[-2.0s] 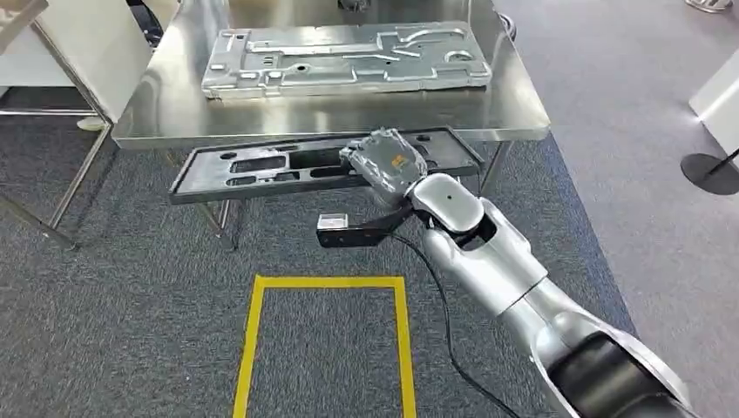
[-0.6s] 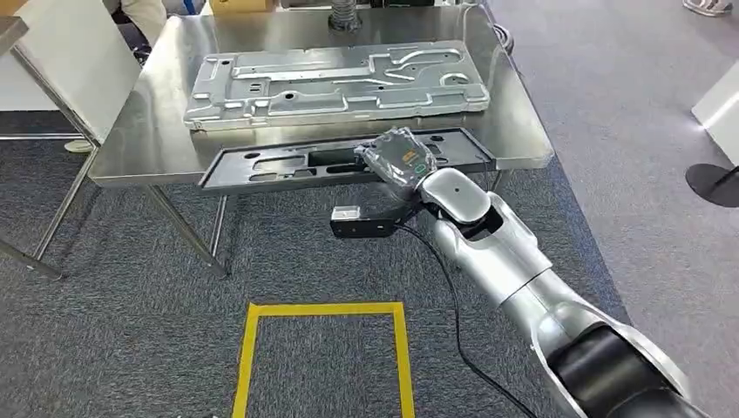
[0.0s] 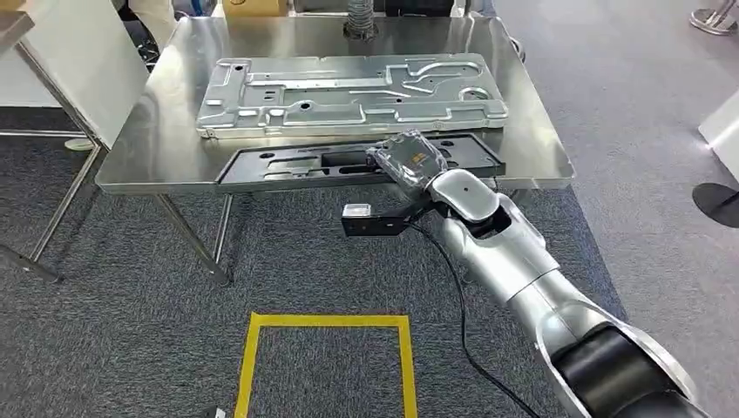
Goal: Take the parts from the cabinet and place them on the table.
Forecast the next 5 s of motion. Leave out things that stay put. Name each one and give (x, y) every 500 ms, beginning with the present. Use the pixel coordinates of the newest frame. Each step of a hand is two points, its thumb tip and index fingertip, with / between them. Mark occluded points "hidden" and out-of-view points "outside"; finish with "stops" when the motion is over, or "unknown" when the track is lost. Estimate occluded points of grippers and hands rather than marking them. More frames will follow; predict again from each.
black slotted plastic frame: (361, 162) (358, 163) (355, 159) (353, 159) (354, 159) (357, 156) (361, 153) (361, 148) (364, 143) (367, 145) (370, 148)
right robot hand: (387, 178)/(369, 154) (383, 177)/(366, 152) (379, 173)/(363, 149) (378, 173)/(361, 148) (379, 172)/(363, 148) (381, 168)/(365, 145) (384, 164)/(368, 142) (380, 159)/(366, 137) (382, 155)/(369, 133) (383, 156)/(371, 134) (387, 159)/(374, 136)

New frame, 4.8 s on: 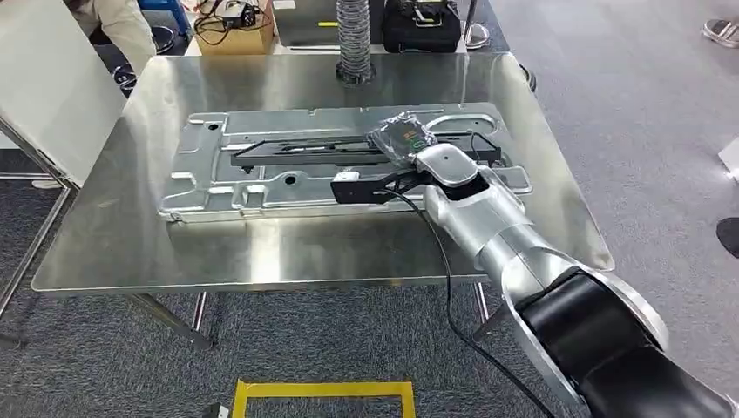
black slotted plastic frame: (366, 149) (376, 147) (374, 147) (375, 144) (375, 144) (377, 145) (375, 156) (369, 173) (364, 200) stops
right robot hand: (383, 159)/(371, 137) (393, 158)/(380, 135) (388, 158)/(377, 136) (389, 156)/(378, 134) (390, 156)/(379, 133) (391, 156)/(380, 133) (386, 160)/(376, 132) (378, 166)/(372, 128) (365, 171)/(368, 118) (363, 173)/(364, 118) (351, 169)/(351, 112)

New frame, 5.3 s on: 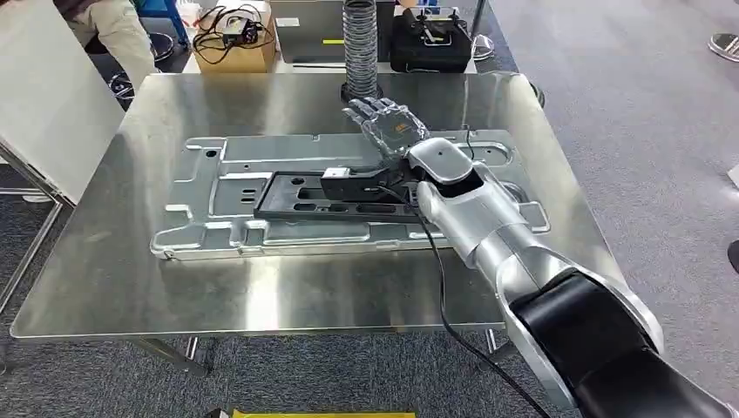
black slotted plastic frame: (375, 197) (362, 179) (363, 154) (367, 127) (377, 110) (382, 105) (383, 102) (374, 97) (378, 91) (371, 81) (373, 70)
right robot hand: (343, 169)/(343, 111) (334, 164)/(336, 106) (330, 163)/(333, 105) (327, 163)/(330, 105) (325, 161)/(327, 102) (324, 161)/(325, 103) (324, 160)/(324, 102) (324, 159)/(326, 100) (321, 161)/(322, 103) stops

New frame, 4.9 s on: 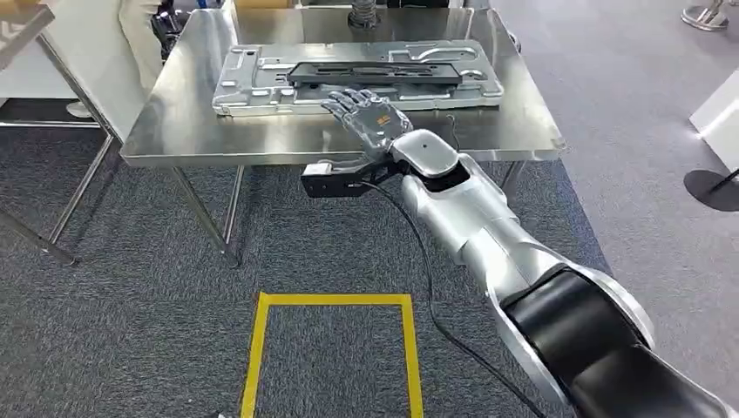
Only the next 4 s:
black slotted plastic frame: (374, 73) (367, 59) (363, 47) (364, 38) (367, 30) stops
right robot hand: (320, 162)/(322, 105) (320, 162)/(321, 104) (323, 162)/(324, 105) (330, 163)/(332, 107) (347, 172)/(350, 119) (382, 198)/(386, 154) (421, 248)/(427, 233) outside outside

